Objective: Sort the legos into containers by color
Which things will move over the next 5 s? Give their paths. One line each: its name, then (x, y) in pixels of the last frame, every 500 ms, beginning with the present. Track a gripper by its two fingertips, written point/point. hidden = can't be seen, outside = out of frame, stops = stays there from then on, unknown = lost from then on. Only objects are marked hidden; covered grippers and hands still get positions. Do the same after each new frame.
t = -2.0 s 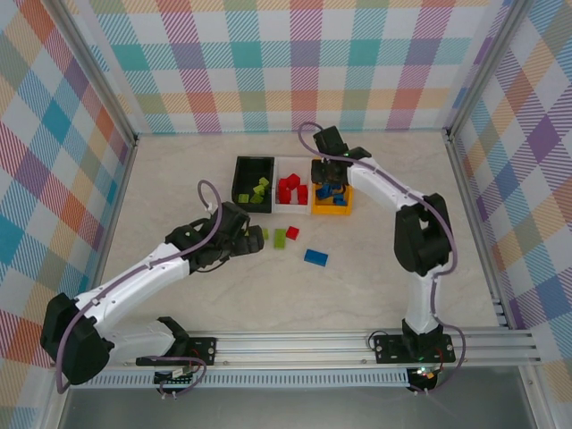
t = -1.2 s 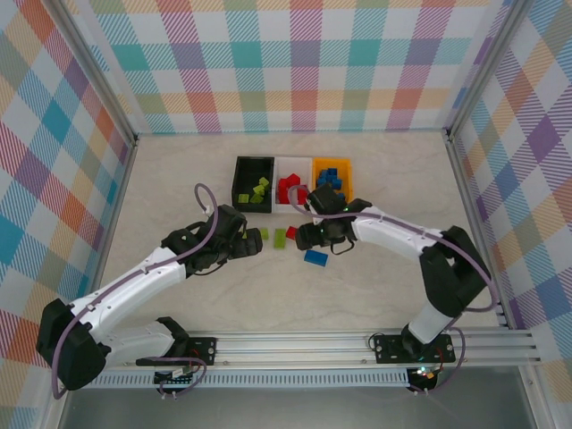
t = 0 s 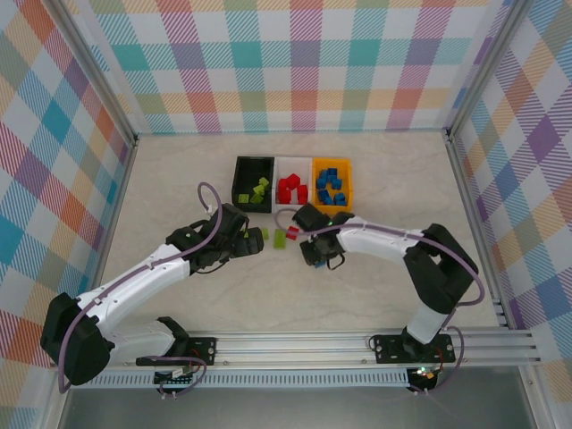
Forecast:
blue rectangular lego: (317, 260) hidden (329, 187) (328, 186) (328, 186) (328, 186) (328, 186) (328, 186) hidden (332, 185) (332, 185)
small green lego: (248, 233) (248, 233) (248, 233) hidden hidden hidden hidden (253, 195) hidden hidden hidden
robot's left gripper: (222, 245)/(254, 239) (223, 246)/(255, 240) (233, 247)/(262, 241) (231, 241)/(253, 237) (236, 233)/(251, 231) (234, 235)/(244, 233) (244, 183)/(254, 180) (242, 186)/(263, 181) (210, 231)/(240, 217) (196, 253)/(226, 237) (195, 254)/(225, 239)
robot's right gripper: (312, 256)/(320, 253) (328, 174)/(338, 174) (320, 178)/(340, 177) (321, 205)/(341, 205) (321, 203)/(340, 203) (321, 202)/(341, 202) (323, 208)/(342, 209) (318, 212)/(337, 212) (266, 226)/(282, 219) (261, 232)/(275, 224) (263, 232)/(271, 228)

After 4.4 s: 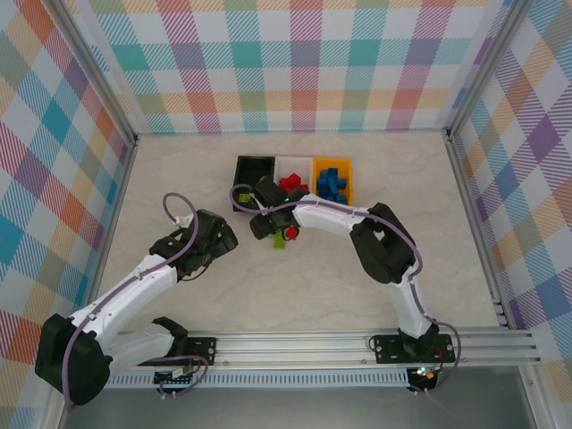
long green lego: (280, 238) (280, 238) (280, 238) (280, 238) (280, 238) hidden hidden hidden hidden (254, 185) (254, 185)
robot's left gripper: (197, 253)/(226, 237) (195, 254)/(225, 239) (195, 253)/(225, 238) (204, 253)/(234, 239) (233, 243)/(264, 236) (265, 242)/(286, 243) (270, 240)/(282, 241) (251, 208)/(261, 207) (246, 187)/(259, 185) (229, 190)/(261, 182) (206, 228)/(239, 218)
robot's right gripper: (259, 230)/(274, 222) (263, 233)/(271, 228) (261, 221)/(269, 217) (246, 175)/(257, 171) (264, 178)/(283, 173) (312, 197)/(332, 196) (313, 193)/(333, 193) (313, 200)/(332, 199) (299, 225)/(318, 222) (289, 233)/(308, 231) (283, 235)/(298, 232)

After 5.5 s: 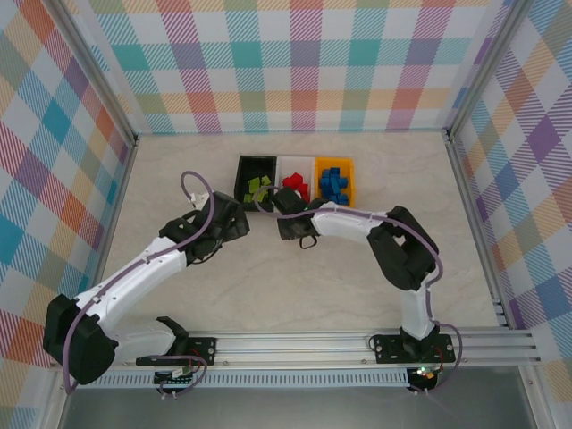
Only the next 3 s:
robot's left gripper: (204, 230)/(237, 220) (188, 228)/(222, 215) (168, 226)/(202, 211) (162, 221)/(193, 213) (173, 218)/(203, 212) stops
robot's right gripper: (286, 230)/(297, 227) (287, 169)/(299, 168) (294, 164)/(320, 163) (330, 179)/(364, 181) (389, 206)/(422, 209) (381, 212)/(411, 214) (380, 207)/(410, 209)

